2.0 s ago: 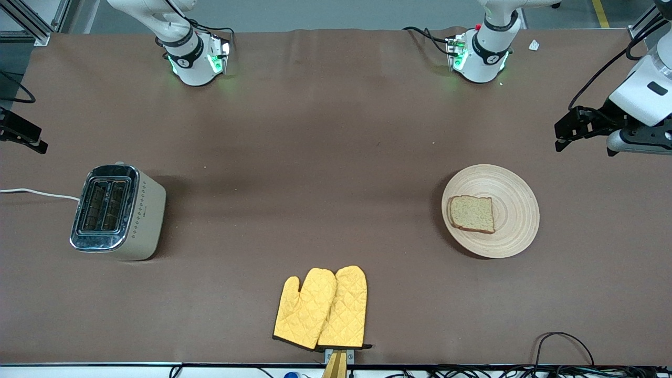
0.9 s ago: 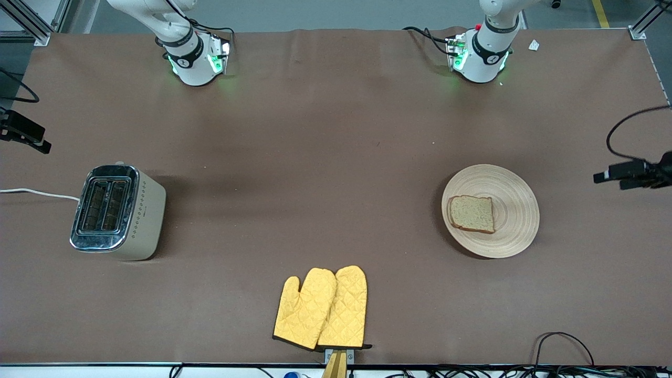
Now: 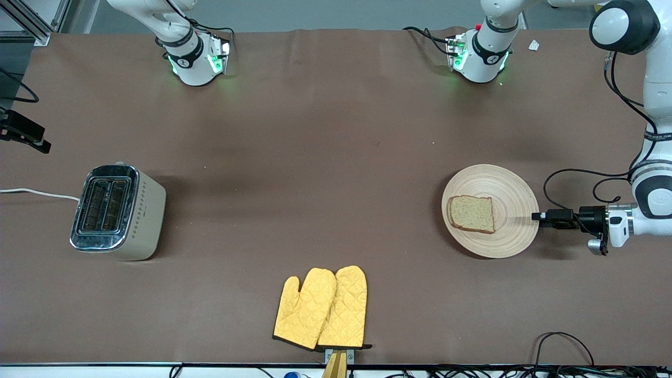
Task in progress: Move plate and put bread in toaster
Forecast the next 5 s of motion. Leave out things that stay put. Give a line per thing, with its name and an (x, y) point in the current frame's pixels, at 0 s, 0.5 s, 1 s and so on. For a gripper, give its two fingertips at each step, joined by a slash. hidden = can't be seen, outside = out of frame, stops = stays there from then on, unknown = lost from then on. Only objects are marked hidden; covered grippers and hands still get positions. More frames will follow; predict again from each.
round wooden plate: (490, 211) (490, 211) (478, 210) (382, 211) (291, 210) (257, 200) stops
slice of bread: (471, 214) (471, 214) (457, 212) (363, 214) (274, 213) (243, 204) stops
robot's left gripper: (533, 217)/(539, 223) (527, 219)/(529, 223) (518, 222)/(518, 224) (429, 230)/(430, 231) (322, 218)/(324, 219) (292, 206)/(294, 207) (307, 220)/(321, 224) (421, 236)/(437, 241) (509, 226)/(540, 239) (564, 155)/(612, 167) (559, 143)/(610, 151)
robot's right gripper: outside/(47, 150) outside/(48, 149) outside/(48, 149) outside/(47, 149) outside/(48, 149) outside/(48, 149) (0, 149)/(49, 149) (1, 149)/(50, 148) (13, 150)/(61, 148) (77, 170)/(118, 164) (138, 197)/(173, 194)

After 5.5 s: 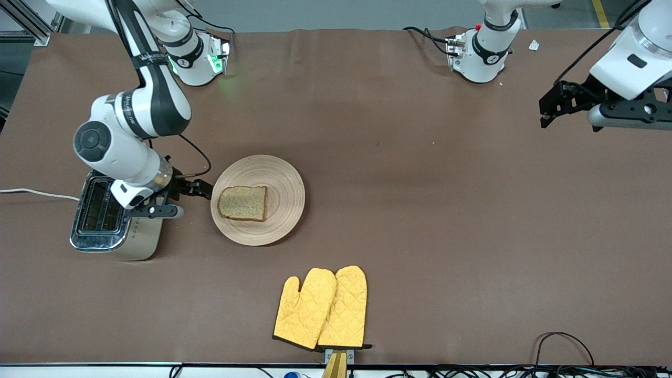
robot's right gripper: (179, 197)/(208, 197) (187, 197)/(216, 197) (206, 195)/(233, 195) (204, 200)/(231, 200) (205, 200)/(229, 201) (207, 203)/(229, 203) (211, 205)/(228, 205) (211, 206)/(227, 206) (212, 208)/(228, 209) (214, 208)/(228, 208) (221, 206)/(233, 206)

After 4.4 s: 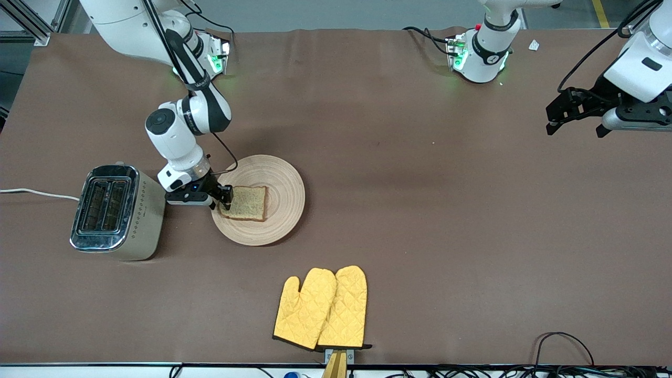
slice of bread: (243, 204) (246, 203) (248, 203) (248, 203) (248, 203) (248, 203) (248, 203) (248, 203) (239, 199) (211, 181) (158, 175)
robot's right gripper: (213, 208)/(228, 208) (221, 206)/(233, 206) (219, 207)/(230, 206) (219, 207)/(228, 207) (219, 207)/(228, 207) (222, 208)/(228, 207) (225, 208)/(227, 208) (225, 208)/(226, 208) (216, 205)/(217, 205) (183, 181)/(184, 181) (125, 173)/(127, 173)

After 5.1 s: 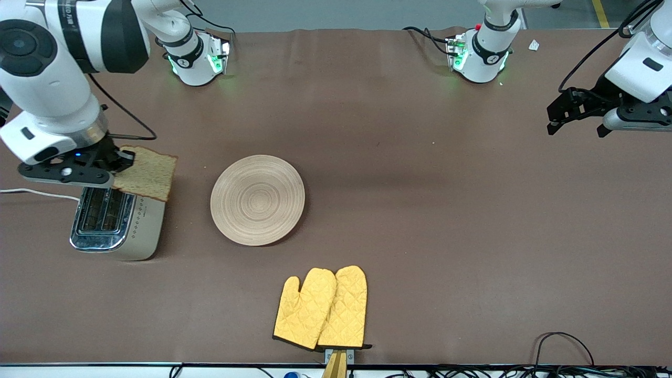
slice of bread: (145, 173) (104, 183) (99, 196) (98, 202) (100, 205) (102, 210) hidden hidden (107, 207) stops
robot's right gripper: (107, 175)/(108, 175) (63, 186)/(65, 186) (63, 200)/(64, 200) (60, 209)/(61, 209) (60, 214)/(62, 214) (63, 224)/(65, 224) (73, 225)/(75, 224) (101, 212)/(103, 212) (93, 208)/(112, 208) (68, 195)/(112, 202) (41, 169)/(81, 177)

